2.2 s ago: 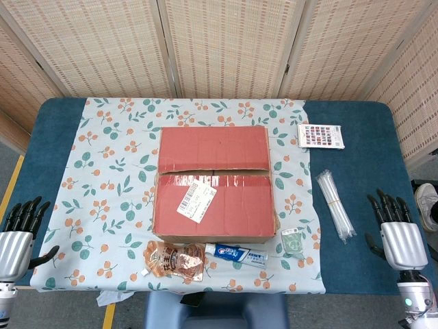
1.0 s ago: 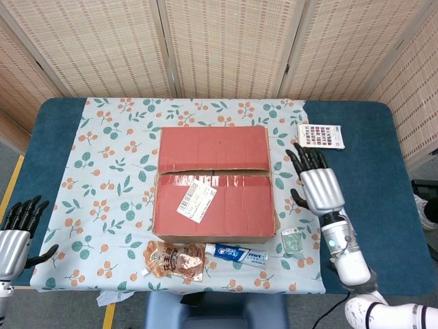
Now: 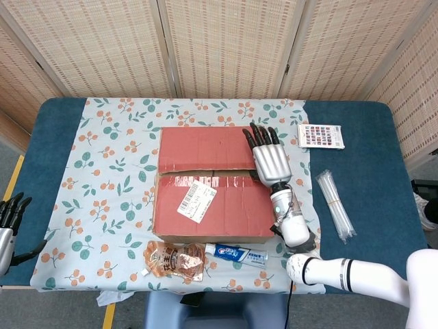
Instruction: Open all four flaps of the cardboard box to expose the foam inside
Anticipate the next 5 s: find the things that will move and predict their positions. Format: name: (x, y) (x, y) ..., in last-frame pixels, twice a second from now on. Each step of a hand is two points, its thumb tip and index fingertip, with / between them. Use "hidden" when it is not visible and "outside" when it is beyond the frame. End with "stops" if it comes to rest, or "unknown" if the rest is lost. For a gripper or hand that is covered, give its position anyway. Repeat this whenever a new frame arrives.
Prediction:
cardboard box with red flaps: (214, 184) (214, 178) (214, 172) (214, 174) (214, 182) (214, 183) (214, 183) (214, 183) (214, 184) (211, 189) (210, 191)
left robot hand: (46, 241)/(31, 198) (40, 237)/(22, 194) (33, 233)/(13, 191) (30, 232)/(11, 190) (33, 232)/(15, 191) (36, 232)/(19, 191) (36, 231)/(20, 190) (35, 232)/(19, 190) (37, 232)/(21, 191) (42, 233)/(28, 191) (45, 233)/(32, 191)
right robot hand: (250, 172)/(244, 130) (250, 138)/(249, 96) (251, 109)/(255, 70) (253, 118)/(253, 78) (257, 149)/(254, 116) (268, 172)/(266, 156) (266, 175)/(264, 171) (263, 183)/(255, 174) (266, 189)/(254, 177) (267, 222)/(250, 202) (262, 263)/(250, 238)

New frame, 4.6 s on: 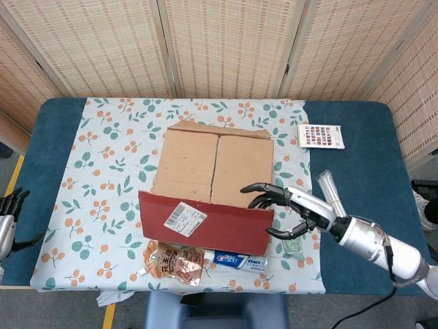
cardboard box with red flaps: (210, 190) (210, 191) (209, 200) (208, 206) stops
left robot hand: (43, 233)/(29, 191) (45, 232)/(32, 191) (47, 232)/(34, 191) (47, 232)/(34, 191) (44, 232)/(31, 191) (42, 232)/(27, 190) (39, 231)/(24, 190) (38, 231)/(22, 189) (37, 231)/(21, 189) (38, 231)/(21, 189) (40, 232)/(25, 190)
right robot hand: (267, 230)/(249, 207) (261, 271)/(251, 245) (264, 285)/(250, 249) (252, 227)/(249, 209) (229, 199)/(235, 190) (206, 186)/(220, 181) (197, 188)/(213, 184) (195, 189)/(210, 185) (200, 189)/(212, 183) (204, 187)/(216, 180) (216, 180)/(222, 172)

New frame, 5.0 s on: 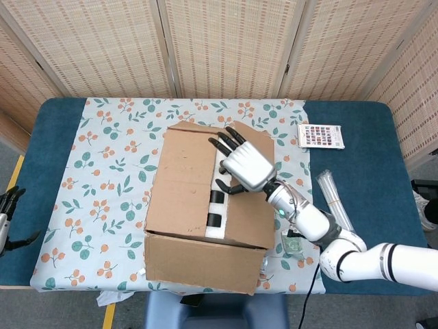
cardboard box with red flaps: (209, 206) (209, 206) (213, 206) stops
left robot hand: (40, 232)/(25, 190) (42, 232)/(29, 190) (45, 231)/(32, 189) (52, 227)/(45, 189) (87, 217)/(96, 194) (155, 210)/(173, 203) (200, 207)/(216, 200) (204, 194)/(216, 188) (198, 190)/(208, 183) (198, 192)/(208, 185) (200, 194)/(210, 187)
right robot hand: (216, 180)/(222, 172) (242, 180)/(251, 163) (276, 197)/(284, 178) (315, 205)/(320, 179) (360, 210)/(364, 173) (402, 225)/(414, 189) (426, 241)/(437, 202) outside outside outside outside

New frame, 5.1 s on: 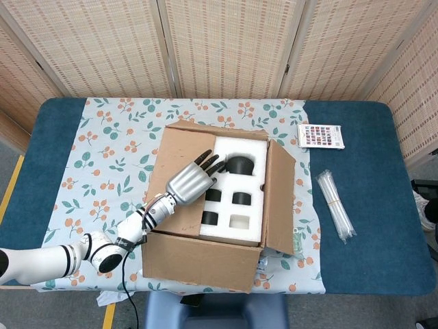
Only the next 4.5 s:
cardboard box with red flaps: (216, 205) (214, 204) (213, 204) (213, 203) (212, 202) (211, 201) (201, 197) (207, 203) stops
left robot hand: (201, 194)/(210, 187) (196, 192)/(207, 184) (191, 188)/(203, 176) (187, 181)/(202, 166) (171, 173)/(183, 152) (148, 158)/(155, 135) (116, 143)/(125, 118) (79, 145)/(86, 113) (50, 180)/(49, 145) (16, 239)/(0, 200)
right robot hand: outside (435, 225)/(437, 192) (434, 227)/(437, 192) (433, 226)/(437, 191) (428, 227)/(437, 191) (424, 226)/(437, 190) (421, 224)/(437, 189) (420, 222)/(436, 188) (414, 218)/(426, 187) (400, 217)/(407, 187)

